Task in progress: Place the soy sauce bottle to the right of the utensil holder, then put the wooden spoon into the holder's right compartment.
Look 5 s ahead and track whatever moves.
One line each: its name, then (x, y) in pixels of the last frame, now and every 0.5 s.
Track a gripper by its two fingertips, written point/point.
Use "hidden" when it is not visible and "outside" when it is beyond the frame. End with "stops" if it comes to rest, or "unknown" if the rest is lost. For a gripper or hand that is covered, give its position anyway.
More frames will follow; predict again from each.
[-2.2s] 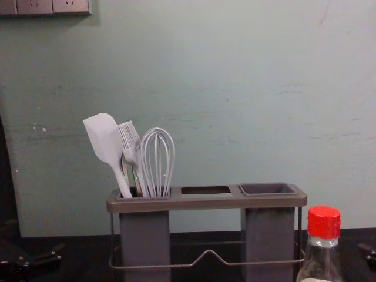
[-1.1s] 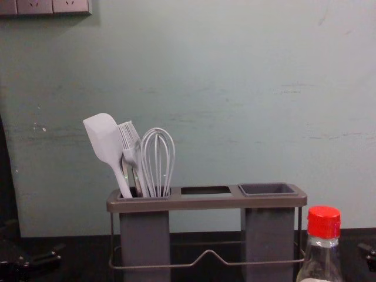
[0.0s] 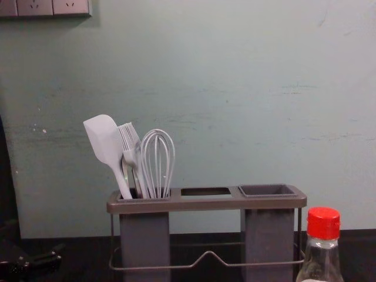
soy sauce bottle with red cap: (321, 259) (321, 259) (321, 259) (321, 259) (325, 258) (330, 256) (335, 255) (365, 245) (371, 240) (358, 237) (338, 234)
robot's right gripper: outside outside (348, 269)/outside (306, 243)/(344, 213) (292, 234)/(329, 210) (292, 229)/(321, 212) (309, 222)/(323, 213) (351, 193)/(364, 183) (372, 181)/outside (346, 182)/(356, 175) (322, 181)/(334, 175)

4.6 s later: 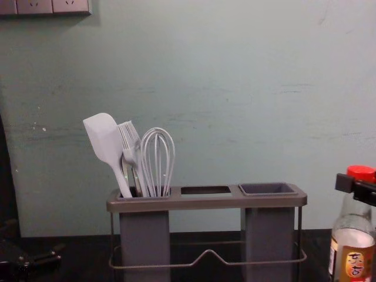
soy sauce bottle with red cap: (354, 236) (336, 234) (325, 233) (325, 235) (324, 237) stops
robot's right gripper: (340, 182)/(350, 175) (319, 181)/(331, 175) (310, 181)/(322, 176) (308, 187)/(320, 182) (301, 184)/(326, 173) (308, 168)/(340, 153) (328, 161)/(362, 143) (341, 194)/(375, 168) (333, 236)/(366, 201) (334, 235)/(367, 201) outside/(348, 255)

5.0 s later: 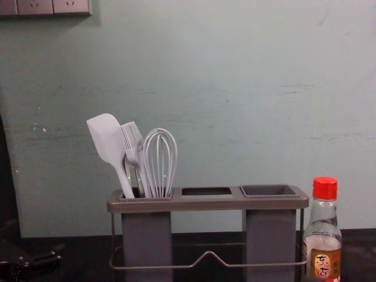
wooden spoon: hidden hidden hidden hidden hidden hidden hidden hidden hidden (288, 276) (311, 267)
robot's right gripper: outside/(348, 255) outside outside outside outside outside outside outside outside outside/(303, 273) (273, 272)/(319, 253)

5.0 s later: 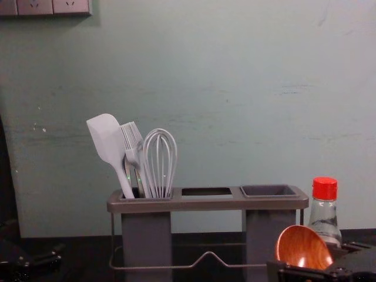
wooden spoon: (311, 267) (331, 215) (351, 164) (370, 112) (338, 83) (309, 69) (289, 74) (280, 94) (276, 121) (271, 146) (267, 167)
robot's right gripper: (273, 272)/(319, 253) (273, 271)/(318, 251) (292, 153)/(342, 145) (330, 30)/outside (301, 5)/(351, 3) (274, 13)/(319, 10) (258, 21)/(301, 16) (253, 49)/(293, 45) (248, 75)/(288, 72) (244, 100)/(283, 95) (241, 122)/(280, 117)

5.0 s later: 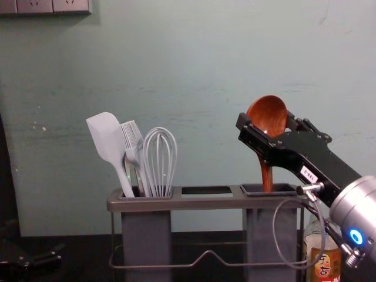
wooden spoon: (267, 167) (263, 190) (279, 191) (282, 191) stops
robot's right gripper: (241, 122)/(280, 117) (238, 124)/(285, 117) (239, 85)/(288, 80) (261, 72)/(313, 68) (327, 117)/outside outside outside outside (352, 225)/outside stops

